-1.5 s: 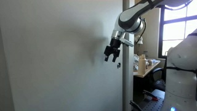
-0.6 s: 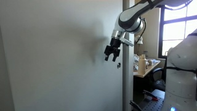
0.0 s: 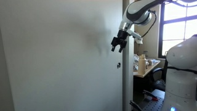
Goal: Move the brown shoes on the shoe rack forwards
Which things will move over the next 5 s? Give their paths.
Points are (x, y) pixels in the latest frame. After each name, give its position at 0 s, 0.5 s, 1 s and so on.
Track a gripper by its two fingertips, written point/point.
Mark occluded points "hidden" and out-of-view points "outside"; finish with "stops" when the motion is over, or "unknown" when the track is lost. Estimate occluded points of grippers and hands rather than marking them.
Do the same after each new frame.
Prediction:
white sliding closet door: (64, 55) (64, 55) (64, 55) (64, 55) (64, 55) (62, 55) (59, 55) (55, 55) (47, 56) (36, 56) (34, 56)
gripper: (119, 52)/(113, 51) (130, 46)/(123, 44) (135, 45)/(130, 43) (129, 43)/(125, 42) (122, 45)/(120, 44) (119, 46)/(118, 45) (116, 46)/(115, 45) (108, 47)/(108, 46) (97, 49)/(97, 48) (100, 45)/(96, 44) (106, 49)/(101, 49)

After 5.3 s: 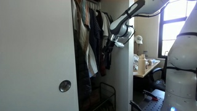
white sliding closet door: (37, 56) (41, 56) (43, 56) (44, 56) (46, 56) stops
gripper: (107, 56)/(103, 56) (105, 60)/(101, 61) (105, 60)/(101, 61) (103, 65)/(100, 66) (100, 71)/(99, 74) (99, 76)/(99, 78) (98, 76)/(98, 79) (99, 80)/(99, 82) (98, 81)/(98, 84) (96, 83)/(96, 86) (94, 84)/(95, 86)

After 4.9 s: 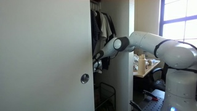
gripper: (94, 84)/(95, 86) (93, 83)/(94, 86) (93, 85)/(95, 87) (94, 87)/(96, 89) (93, 89)/(95, 90) (94, 90)/(94, 90) (94, 89)/(94, 90) (94, 89)/(94, 89) (93, 88)/(93, 89) (93, 88)/(93, 88) (94, 87)/(94, 87)

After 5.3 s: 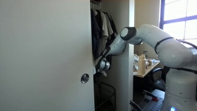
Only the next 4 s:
brown shoes: (95, 92) (97, 91) (99, 90) (102, 89) (105, 90) (106, 92) stops
gripper: (94, 85)/(94, 85) (96, 83)/(96, 84) (99, 84)/(99, 84) (103, 84)/(102, 84) (108, 84)/(107, 84) (108, 82)/(107, 82) (106, 76)/(103, 79) (105, 78)/(102, 82) (108, 81)/(105, 85)

